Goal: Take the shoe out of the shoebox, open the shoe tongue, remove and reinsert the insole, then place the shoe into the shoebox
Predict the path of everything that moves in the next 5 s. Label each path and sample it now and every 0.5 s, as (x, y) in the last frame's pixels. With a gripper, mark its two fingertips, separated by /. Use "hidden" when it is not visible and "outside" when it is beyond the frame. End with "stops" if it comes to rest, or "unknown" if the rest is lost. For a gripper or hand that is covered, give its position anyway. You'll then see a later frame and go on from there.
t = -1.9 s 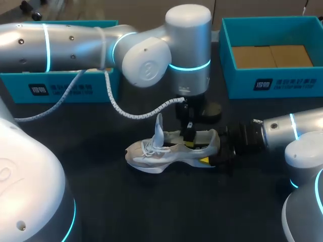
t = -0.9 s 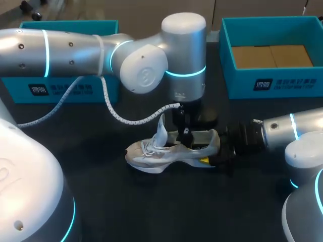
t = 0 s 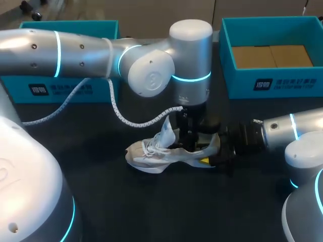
blue and black insole: (175, 153) hidden hidden (175, 151) (176, 146) (181, 138) (185, 138) (187, 139) (189, 140) (189, 140) (191, 138)
robot's left gripper: (192, 150)/(188, 156) (192, 151)/(189, 156) (190, 152)/(190, 153) (186, 149)/(186, 150) (182, 140)/(182, 140) (182, 130)/(182, 131) (192, 130)/(192, 130) (199, 125)/(193, 139) (198, 125)/(193, 147) (200, 127)/(197, 146) (200, 132)/(199, 138)

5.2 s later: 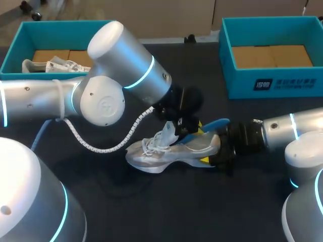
blue and black insole: (194, 136) (201, 120) (209, 104) (213, 90) (209, 89) (210, 87) (207, 88) (201, 91) (196, 95) (201, 96) (203, 99)
robot's left gripper: (201, 132)/(201, 133) (212, 117)/(212, 119) (223, 96)/(223, 97) (221, 78)/(221, 80) (216, 79)/(216, 80) (218, 77)/(218, 78) (209, 67)/(209, 67) (199, 69)/(199, 70) (197, 72)/(197, 72) (200, 66)/(199, 66) (204, 73)/(203, 74)

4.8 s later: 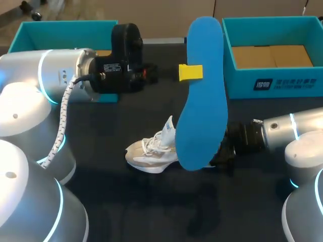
robot's right gripper: (199, 160)/(199, 141) (199, 160)/(199, 141) (199, 160)/(199, 141) (199, 160)/(199, 141) (199, 161)/(199, 140) (204, 159)/(203, 137) (208, 154)/(207, 132) (209, 152)/(208, 129) (209, 149)/(207, 126) (208, 145)/(205, 122) (209, 146)/(207, 123)

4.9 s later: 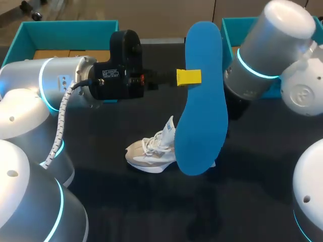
white and beige sneaker: (173, 150) (173, 150) (173, 150) (173, 150) (173, 150) (173, 150) (173, 150) (173, 150) (173, 151) (172, 147) (171, 138)
robot's right gripper: (208, 147)/(207, 123) (208, 146)/(207, 122) (203, 142)/(202, 118) (199, 144)/(197, 120) (199, 144)/(197, 121) (198, 143)/(197, 119) (193, 138)/(192, 116) (188, 146)/(187, 125) (186, 143)/(185, 135) (188, 140)/(188, 139) (187, 136)/(188, 136)

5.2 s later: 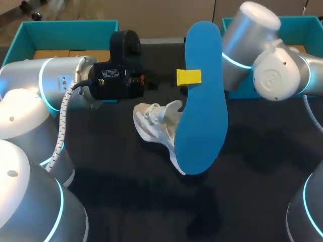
white and beige sneaker: (170, 134) (171, 135) (177, 132) (178, 129) (175, 130) (171, 134) (168, 140) (168, 143) stops
robot's right gripper: (186, 134)/(186, 134) (187, 135)/(188, 135) (191, 135)/(192, 134) (191, 135)/(192, 135) (187, 137)/(188, 137) (184, 138)/(185, 138) (179, 146)/(180, 146) (175, 148)/(180, 149) (166, 136)/(187, 143) (178, 126)/(197, 136) (178, 121)/(197, 132)

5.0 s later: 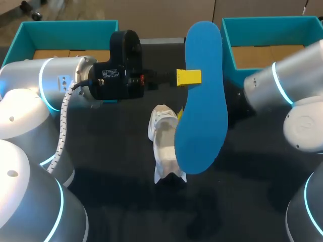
blue and black insole: (203, 102) (203, 102) (203, 102) (201, 101) (192, 100) (183, 98) (175, 96) (169, 94) (168, 97) (166, 98) (164, 99)
robot's left gripper: (202, 76)/(201, 76) (202, 76)/(201, 76) (202, 76)/(201, 76) (202, 76)/(201, 76) (202, 76)/(201, 76) (193, 86)/(192, 87) (174, 90)/(173, 92) (166, 90)/(166, 92) (167, 92)/(167, 93) (161, 102)/(161, 104) (158, 107)/(157, 108)
robot's right gripper: (178, 121)/(197, 132) (183, 100)/(197, 116) (199, 94)/(205, 111) (202, 89)/(208, 107) stops

